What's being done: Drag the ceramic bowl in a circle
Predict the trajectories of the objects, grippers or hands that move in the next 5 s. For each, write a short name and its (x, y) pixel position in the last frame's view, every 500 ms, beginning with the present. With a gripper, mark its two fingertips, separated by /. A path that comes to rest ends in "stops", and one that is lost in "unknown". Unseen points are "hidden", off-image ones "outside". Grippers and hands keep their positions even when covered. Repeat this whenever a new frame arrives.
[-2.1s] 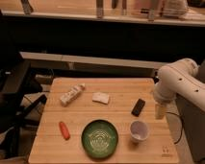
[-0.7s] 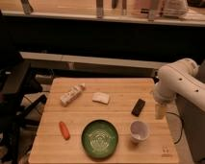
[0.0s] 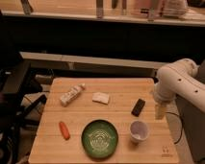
robot's right gripper: (158, 118)/(151, 95) (154, 119)/(145, 96) (150, 121)/(138, 98) (148, 123)/(134, 101) (144, 124)/(127, 103) (138, 124)/(120, 105) (137, 125)/(116, 108) (135, 124)/(113, 109) (132, 123)/(109, 111) (128, 124)/(105, 115) (125, 126)/(101, 119)

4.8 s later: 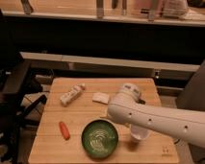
robot's right gripper: (126, 126)/(102, 118) (124, 127)/(100, 120) (122, 129)/(98, 123) (122, 130)/(99, 125) (122, 131)/(99, 126) (122, 132)/(100, 127) (121, 133)/(100, 128) (122, 134)/(100, 129) stops

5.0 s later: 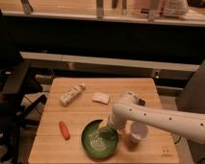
robot's right gripper: (123, 134)/(101, 130) (123, 134)/(101, 130) (123, 134)/(101, 130) (123, 134)/(102, 130) (124, 134)/(103, 130) (125, 134)/(103, 130) (125, 134)/(104, 130) stops

